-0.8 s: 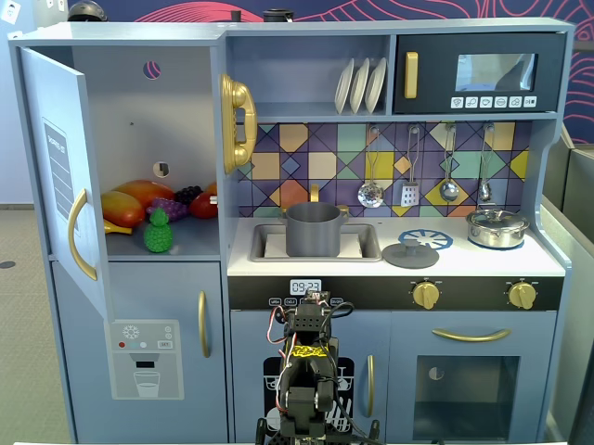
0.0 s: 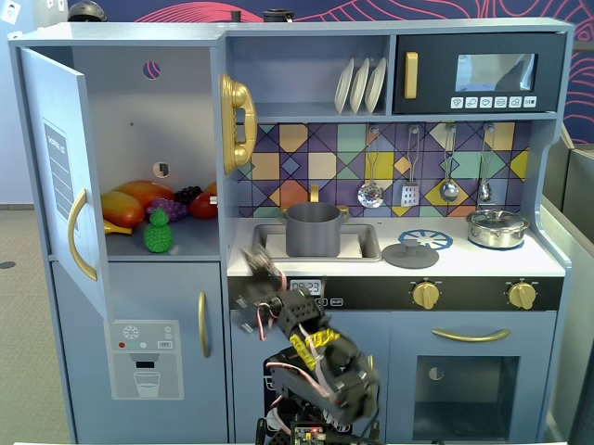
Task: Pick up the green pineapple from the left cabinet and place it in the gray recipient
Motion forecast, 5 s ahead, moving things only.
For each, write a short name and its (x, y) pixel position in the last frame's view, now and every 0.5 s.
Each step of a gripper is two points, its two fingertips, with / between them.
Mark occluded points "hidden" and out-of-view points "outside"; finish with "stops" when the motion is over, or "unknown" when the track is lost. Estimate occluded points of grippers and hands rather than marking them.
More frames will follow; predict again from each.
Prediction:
green toy pineapple: (159, 232) (159, 232) (159, 232) (159, 232) (158, 232) (162, 228) (190, 216) (236, 201) hidden hidden hidden
black robot gripper: (243, 251)/(257, 248) (193, 248)/(219, 240) (142, 245)/(181, 233) (138, 245)/(178, 232) (133, 244)/(175, 231) (129, 239)/(174, 226) (164, 226)/(203, 212) (217, 212)/(250, 199) (288, 200)/(316, 196) (297, 195)/(329, 196) (295, 191)/(327, 192)

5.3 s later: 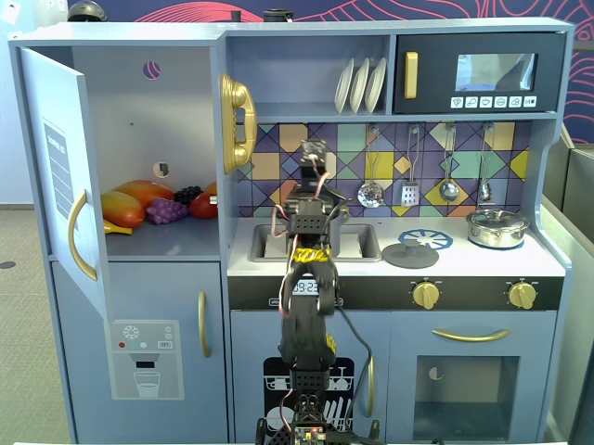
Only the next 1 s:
black robot gripper: (294, 188)/(326, 189) (300, 236)/(321, 237) (307, 285)/(317, 285)

